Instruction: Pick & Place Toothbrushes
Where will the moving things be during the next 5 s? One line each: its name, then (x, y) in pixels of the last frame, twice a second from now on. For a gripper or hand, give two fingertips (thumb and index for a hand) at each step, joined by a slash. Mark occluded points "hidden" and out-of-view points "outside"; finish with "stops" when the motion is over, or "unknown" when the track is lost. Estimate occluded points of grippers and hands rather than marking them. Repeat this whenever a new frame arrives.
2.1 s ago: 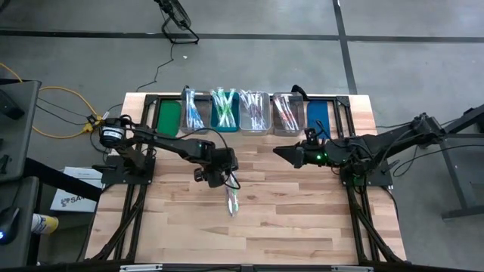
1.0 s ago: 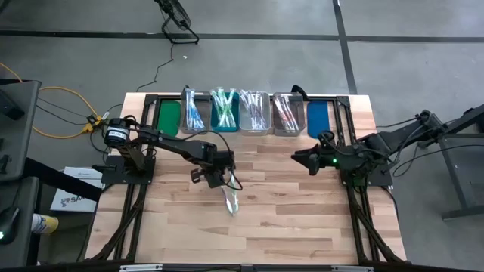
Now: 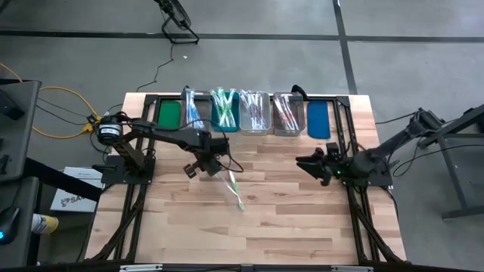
clear toothbrush: (225, 183) (224, 178) (227, 172) (240, 158) (241, 119) (246, 105) (251, 107) (253, 109) stops
human hand: outside outside outside outside outside (213, 267)/(221, 250) (216, 260)/(226, 241) (220, 260)/(232, 241) (225, 261)/(237, 245) outside outside
robot's left gripper: (211, 169)/(210, 169) (211, 170)/(210, 170) (212, 167)/(212, 168) (224, 162)/(224, 163) (231, 124)/(231, 124) (242, 96)/(242, 96) (244, 85)/(244, 85) (247, 90)/(246, 90) (255, 93)/(249, 94) (251, 113)/(244, 116) (232, 157)/(224, 158)
robot's right gripper: (296, 163)/(296, 159) (298, 165)/(296, 159) (302, 167)/(301, 161) stops

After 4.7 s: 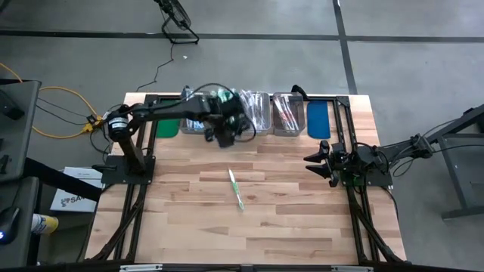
green and white toothbrush: (236, 190) (236, 190) (236, 190) (236, 190) (234, 190) (242, 155) (236, 99) (224, 94) (222, 101) (226, 106) (226, 108)
robot's left gripper: (242, 133)/(234, 135) (232, 168)/(224, 168) (236, 175)/(228, 177) (235, 178)/(227, 180) (229, 179)/(227, 179) (234, 158)/(234, 158) (229, 100)/(229, 101) (222, 106)/(223, 106) (218, 110)/(219, 110) (218, 116)/(221, 116) (225, 109)/(231, 112)

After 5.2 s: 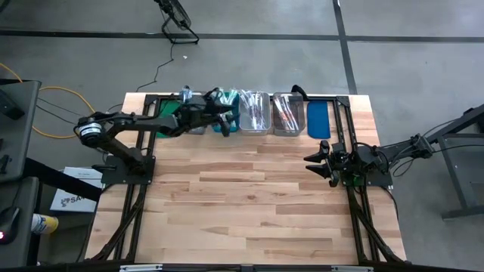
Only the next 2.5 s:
robot's left gripper: (236, 107)/(240, 113) (230, 116)/(232, 126) (201, 133)/(201, 144) (191, 142)/(191, 152) stops

